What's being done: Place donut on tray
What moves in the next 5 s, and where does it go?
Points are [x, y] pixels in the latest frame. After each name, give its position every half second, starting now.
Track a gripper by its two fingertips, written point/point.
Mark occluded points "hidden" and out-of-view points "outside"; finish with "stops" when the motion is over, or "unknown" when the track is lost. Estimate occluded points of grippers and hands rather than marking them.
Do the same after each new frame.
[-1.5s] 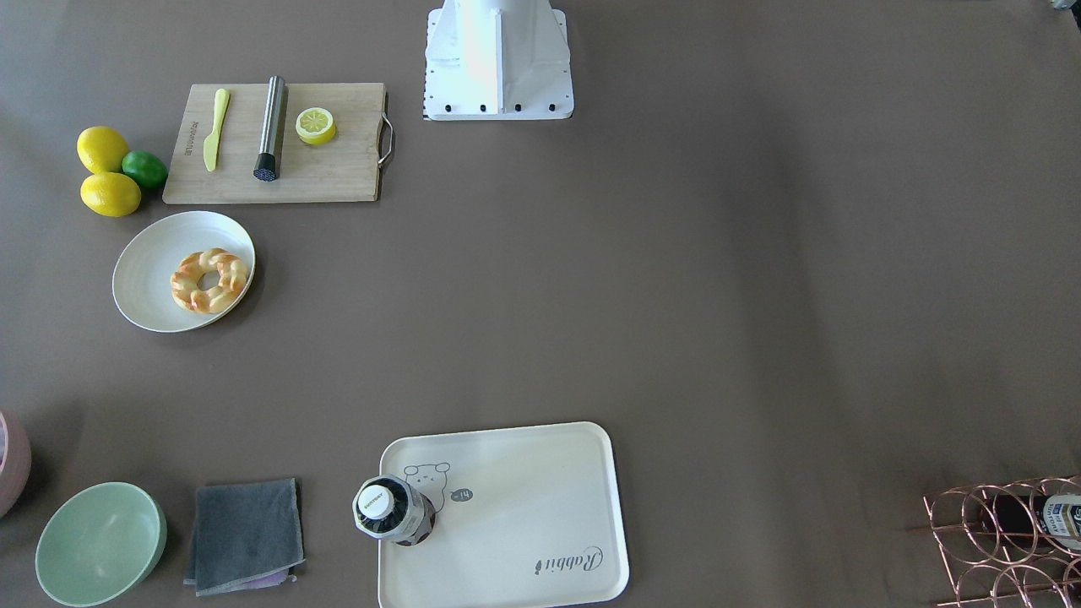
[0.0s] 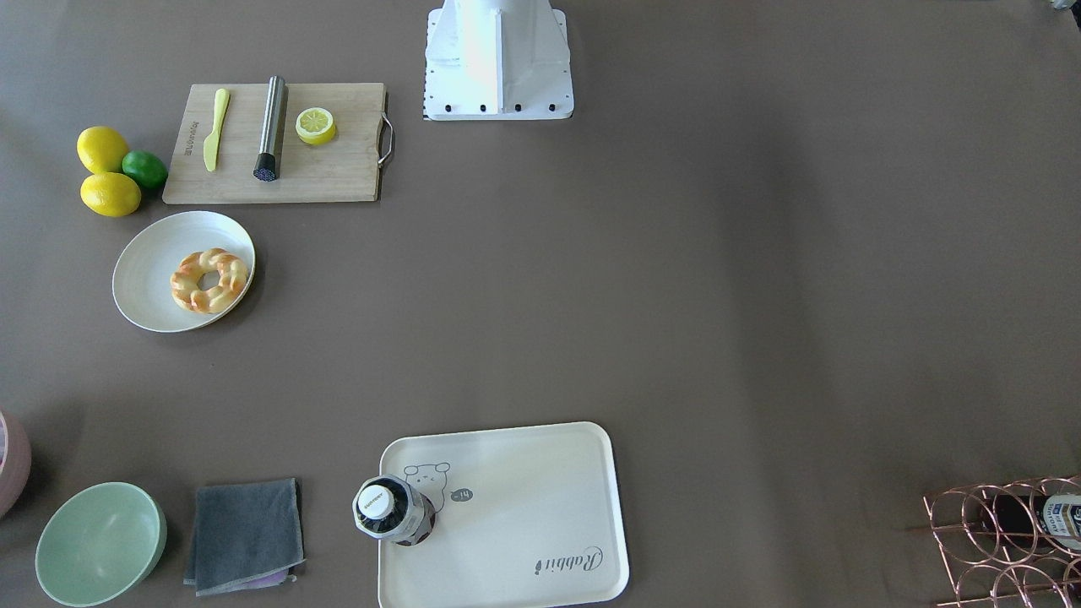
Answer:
white round plate: [184, 272] [184, 272] [184, 272] [184, 272] [184, 272] [184, 272] [184, 271] [184, 270] [255, 294] [344, 324] [474, 295]
golden twisted donut: [208, 280] [208, 280] [208, 280] [208, 280] [208, 280] [208, 280] [209, 280] [209, 279] [280, 303] [369, 332] [495, 305]
robot's left gripper: outside outside outside outside outside outside outside outside outside outside [1052, 242]/[997, 225]
robot's right gripper: outside outside outside outside [37, 293]/outside [128, 276]/[76, 284] [143, 266]/[99, 271] [128, 271]/[120, 272] [165, 292]/[163, 293] [275, 325]/[273, 326] [458, 291]/[456, 291]

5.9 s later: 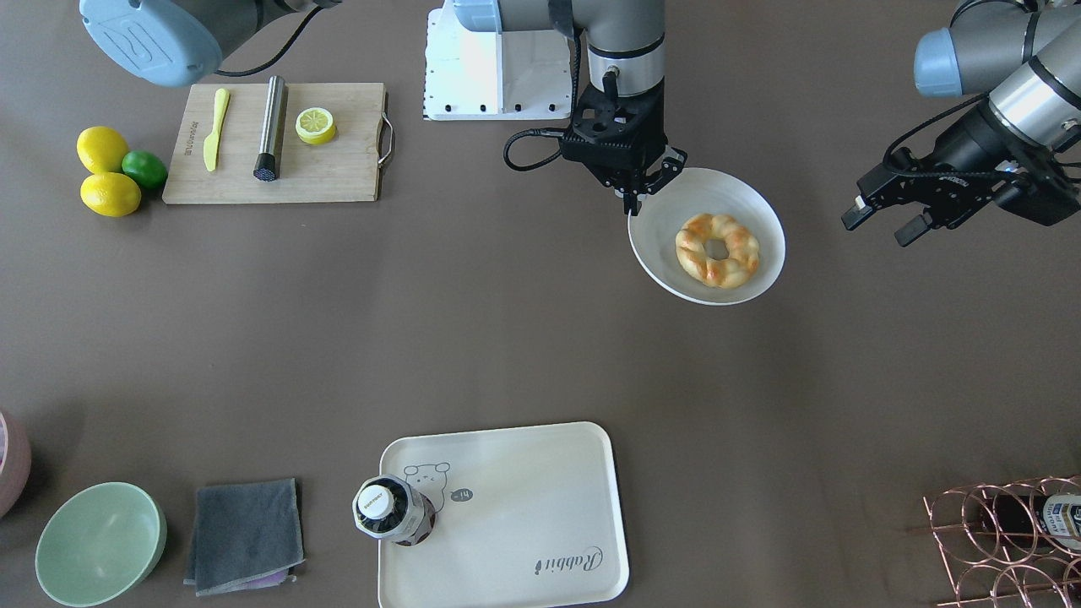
white round plate: [706, 236] [744, 224] [749, 227] [752, 232] [755, 236] [756, 236] [757, 236] [757, 252] [707, 325] [644, 413] [581, 500]
golden twisted donut: [716, 250] [754, 237] [759, 241] [762, 246] [765, 252] [766, 254] [767, 256] [767, 270] [721, 339] [663, 421] [606, 502]
robot's left gripper: [898, 241]/[849, 226] [871, 245]/[821, 232] [859, 246]/[814, 235] [857, 246]/[813, 234] [831, 244]/[825, 242] [828, 242]/[826, 241] [828, 243]/[826, 243] [829, 252]/[828, 252] [801, 303]/[800, 303] [707, 364]/[706, 364] [647, 438]/[645, 439]
robot's right gripper: [633, 213]/[631, 213] [673, 196]/[670, 196] [682, 200]/[680, 200] [681, 206]/[679, 206] [680, 207]/[678, 207] [682, 206]/[680, 205] [691, 211]/[667, 207] [711, 209]/[638, 198] [597, 269]/[525, 258] [394, 355]/[318, 350] [215, 367]/[133, 372]

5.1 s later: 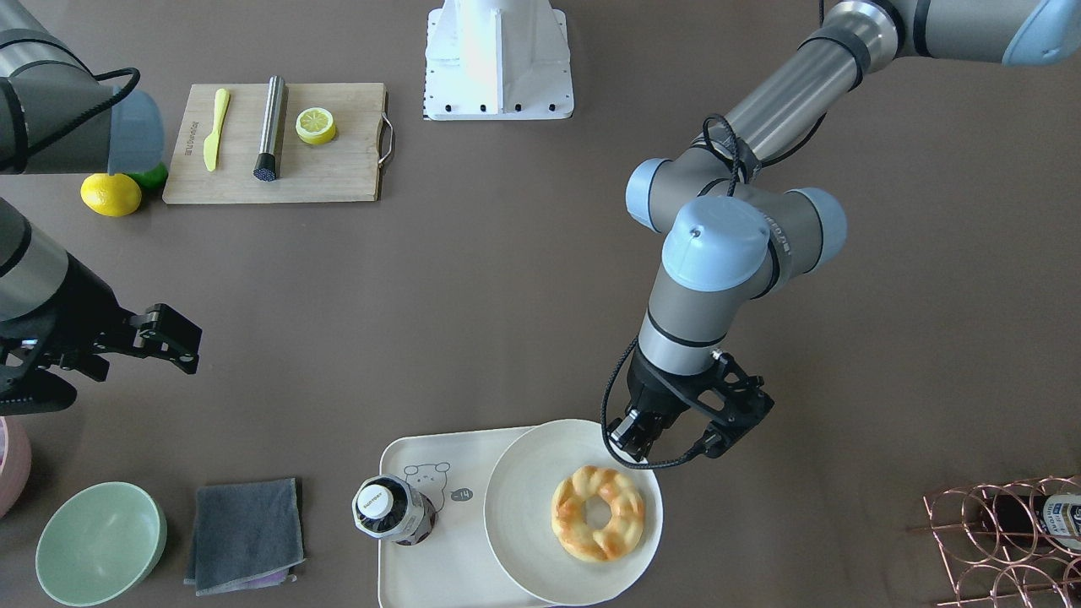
white round plate: [573, 512] [545, 526] [532, 529] [526, 526] stops
golden twisted donut: [598, 513] [569, 534] [555, 537] [549, 533] stops
robot's left gripper: [640, 451]/[639, 452] [611, 490]/[609, 492] [597, 482]/[590, 486] [683, 424]/[637, 437] [887, 367]/[834, 368] outside/[1057, 311] outside outside outside outside outside
robot's right gripper: [196, 367]/[113, 374] [68, 360]/outside outside outside outside outside outside stops

